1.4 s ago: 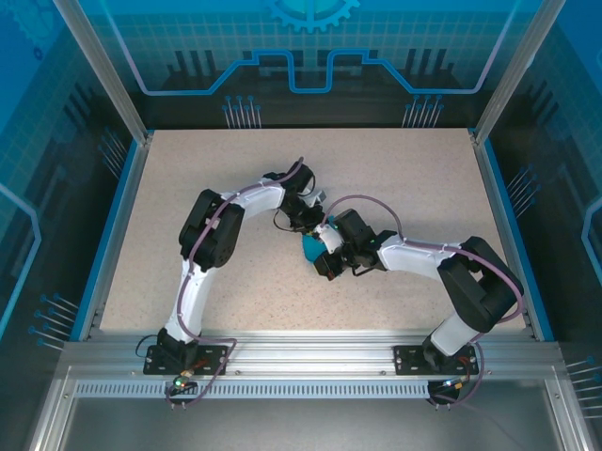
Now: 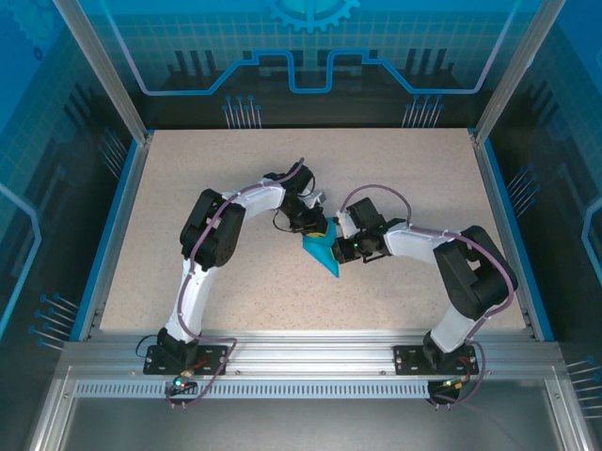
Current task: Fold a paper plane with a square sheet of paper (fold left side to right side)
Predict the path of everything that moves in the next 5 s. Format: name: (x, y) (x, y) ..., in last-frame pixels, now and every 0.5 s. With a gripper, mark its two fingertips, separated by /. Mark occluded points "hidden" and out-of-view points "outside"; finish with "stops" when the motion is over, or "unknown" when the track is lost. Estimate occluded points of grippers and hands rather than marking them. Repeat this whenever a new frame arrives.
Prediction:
robot's left gripper: (322, 236)/(325, 236) (322, 236)/(325, 236) (322, 236)/(325, 236) (322, 236)/(325, 236) (322, 236)/(325, 236) (322, 236)/(325, 236) (322, 236)/(325, 236) (322, 236)/(326, 236) (312, 223)/(320, 221) (315, 246)/(318, 245) (318, 249)/(321, 248)

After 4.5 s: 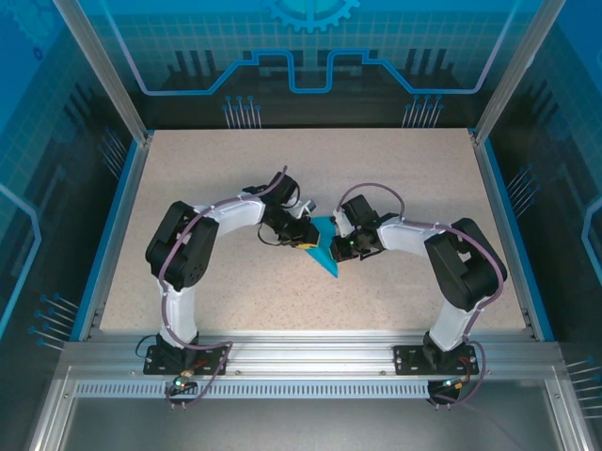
robot's right gripper: (334, 254)/(335, 254) (334, 254)/(335, 254) (334, 254)/(335, 254) (334, 254)/(334, 254) (333, 245)/(334, 245) (320, 266)/(321, 266) (321, 266)/(322, 266) (322, 266)/(323, 266) (325, 269)/(325, 269) (330, 272)/(330, 272) (339, 276)/(340, 276)

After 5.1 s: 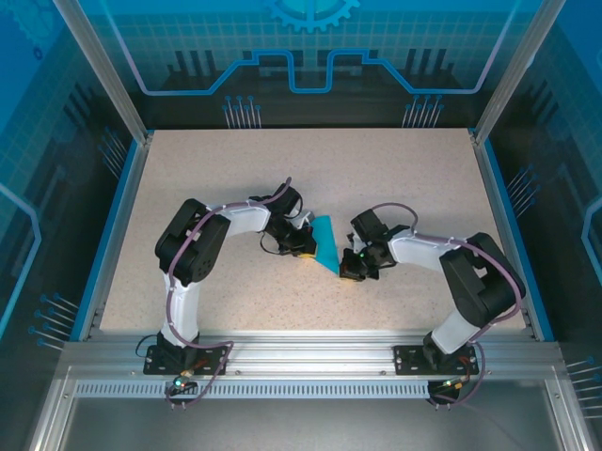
robot's left gripper: (313, 256)/(313, 256) (313, 256)/(313, 256) (312, 255)/(314, 254) (319, 262)/(321, 262) (318, 261)/(319, 261) (307, 255)/(308, 255) (292, 247)/(294, 246) (272, 236)/(285, 232) (284, 252)/(296, 244) (295, 251)/(308, 243) (303, 250)/(315, 243)
robot's right gripper: (342, 277)/(343, 277) (334, 263)/(334, 264) (332, 267)/(332, 268) (332, 268)/(332, 268) (333, 268)/(333, 268) (333, 268)/(334, 268) (335, 270)/(335, 270) (332, 251)/(341, 251) (329, 244)/(342, 242) (335, 246)/(335, 246) (337, 245)/(338, 245)

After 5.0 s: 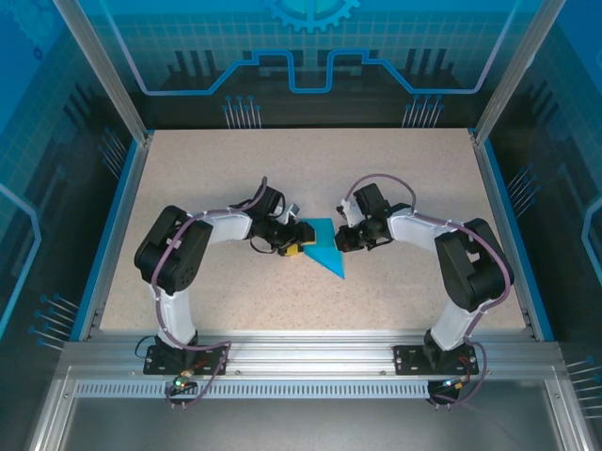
robot's left gripper: (303, 250)/(315, 243) (312, 245)/(319, 242) (314, 241)/(320, 237) (315, 239)/(320, 236) (311, 240)/(320, 235) (290, 225)/(300, 217) (298, 243)/(305, 238) (307, 244)/(316, 238) stops
robot's right gripper: (337, 245)/(338, 245) (340, 238)/(351, 236) (328, 266)/(340, 260) (327, 267)/(338, 261) (330, 264)/(333, 262) (326, 267)/(326, 267) (324, 267)/(324, 267) (324, 267)/(324, 267) (324, 269)/(326, 269) (322, 259)/(330, 259) (321, 259)/(328, 259)

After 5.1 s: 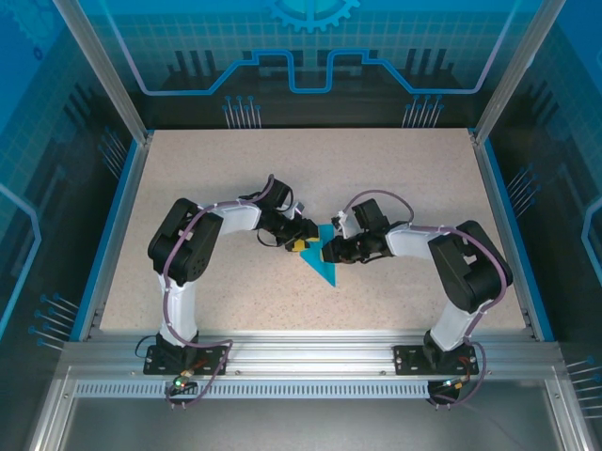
robot's left gripper: (308, 247)/(318, 241) (308, 247)/(318, 241) (308, 247)/(318, 241) (308, 247)/(318, 241) (308, 247)/(318, 241) (308, 247)/(318, 241) (310, 242)/(318, 238) (326, 242)/(327, 241) (324, 246)/(324, 246) stops
robot's right gripper: (321, 258)/(326, 258) (326, 259)/(327, 259) (330, 258)/(331, 258) (332, 257)/(333, 257) (334, 257)/(334, 257) (335, 259)/(336, 259) (335, 259)/(335, 259) (335, 259)/(335, 259) (335, 259)/(335, 259) (335, 252)/(337, 252) (324, 258)/(325, 259)

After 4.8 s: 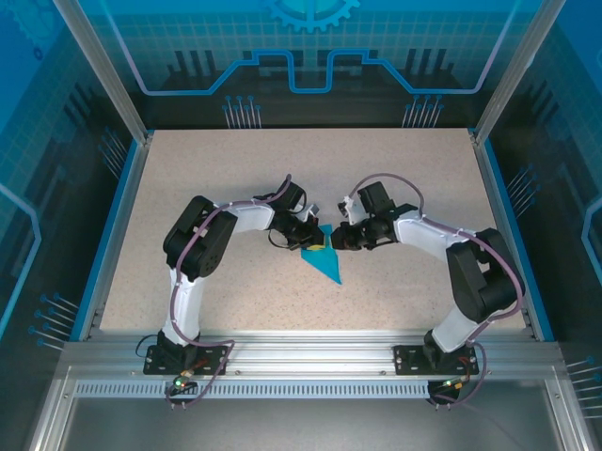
robot's right gripper: (331, 245)/(332, 245) (324, 264)/(326, 265) (327, 269)/(328, 270) (330, 275)/(331, 275) (332, 276)/(334, 276) (336, 280)/(338, 280) (344, 290)/(345, 290) (333, 268)/(333, 268) (335, 272)/(335, 272) stops

